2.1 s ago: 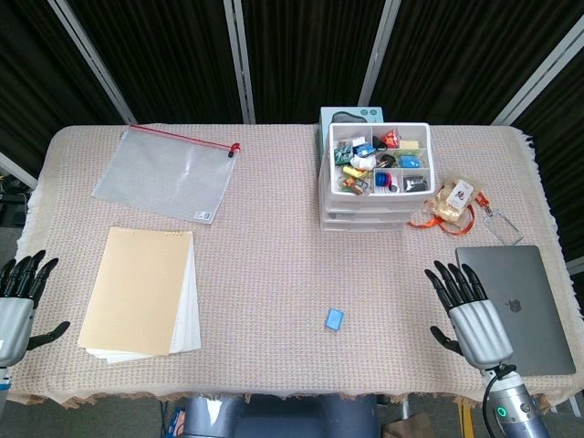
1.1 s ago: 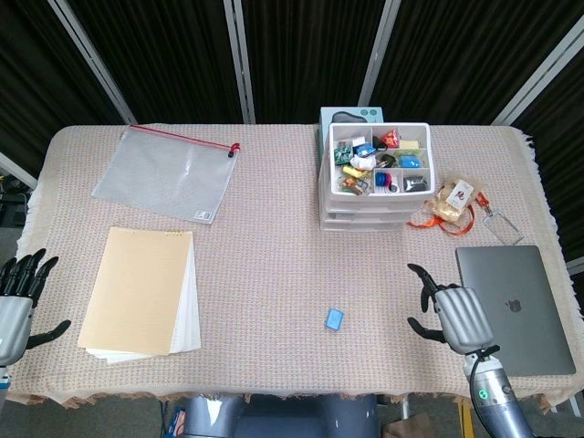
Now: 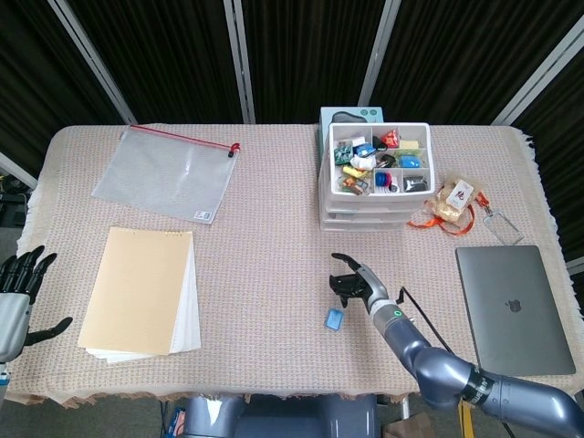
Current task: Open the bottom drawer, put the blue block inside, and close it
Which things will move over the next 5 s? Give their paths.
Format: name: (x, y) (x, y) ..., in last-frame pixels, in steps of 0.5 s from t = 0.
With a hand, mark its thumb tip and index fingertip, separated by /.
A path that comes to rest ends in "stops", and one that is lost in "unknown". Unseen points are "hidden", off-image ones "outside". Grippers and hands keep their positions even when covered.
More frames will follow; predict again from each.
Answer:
clear plastic drawer: (362, 211) (362, 211) (362, 211) (362, 211) (362, 212) (361, 217) (360, 223) (360, 231) stops
right robot hand: (331, 276)/(332, 255) (341, 256)/(346, 238) (350, 244)/(357, 231) (350, 239)/(352, 230) (352, 236)/(353, 228) (352, 240)/(350, 233) (350, 245)/(348, 238) (351, 256)/(348, 250) (349, 265)/(346, 256) (362, 268)/(363, 248) (386, 266)/(392, 238)

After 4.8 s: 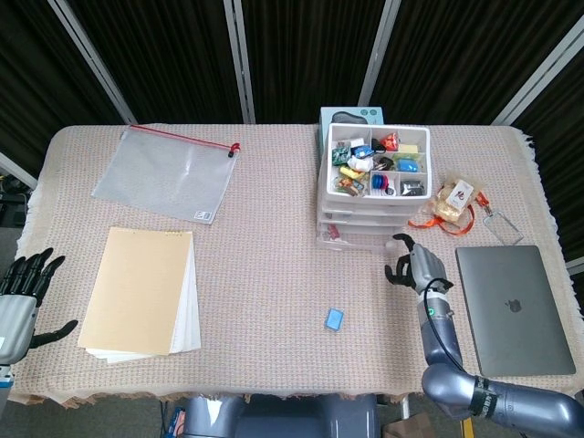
clear plastic drawer: (360, 231) (360, 231) (358, 234) (357, 243) (357, 248) stops
right robot hand: (387, 266)/(393, 236) (385, 265)/(389, 242) (382, 267)/(385, 249) (383, 275)/(383, 257) (375, 287)/(380, 257) (359, 314)/(364, 268) (343, 340)/(343, 291) (336, 341)/(337, 299) (331, 334)/(335, 297) (335, 325)/(339, 291) (336, 322)/(339, 300)

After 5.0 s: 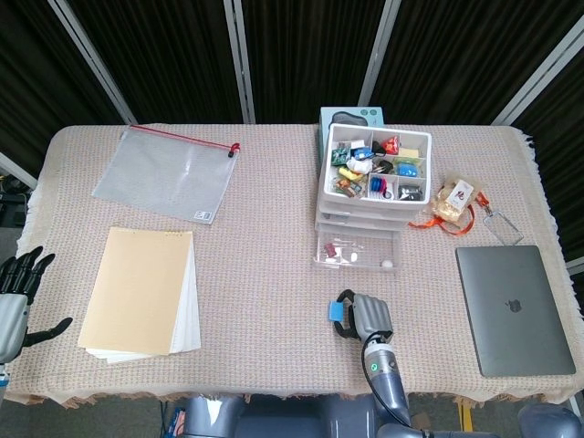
blue block: (336, 311) (337, 300) (360, 261) (366, 255) (366, 255) (366, 255) (366, 255) (366, 255) (366, 253) (366, 241) (368, 225)
clear plastic drawer: (357, 248) (357, 248) (357, 248) (357, 248) (357, 248) (357, 248) (357, 248) (357, 248) (357, 244) (357, 233) (359, 218)
right robot hand: (336, 322)/(339, 300) (337, 311)/(341, 290) (358, 272)/(365, 250) (365, 270)/(383, 228) (362, 276)/(372, 237) (370, 301)/(356, 266) (354, 290)/(348, 270) (345, 287)/(340, 271) (349, 281)/(345, 264) (359, 271)/(357, 252) (372, 256)/(373, 236)

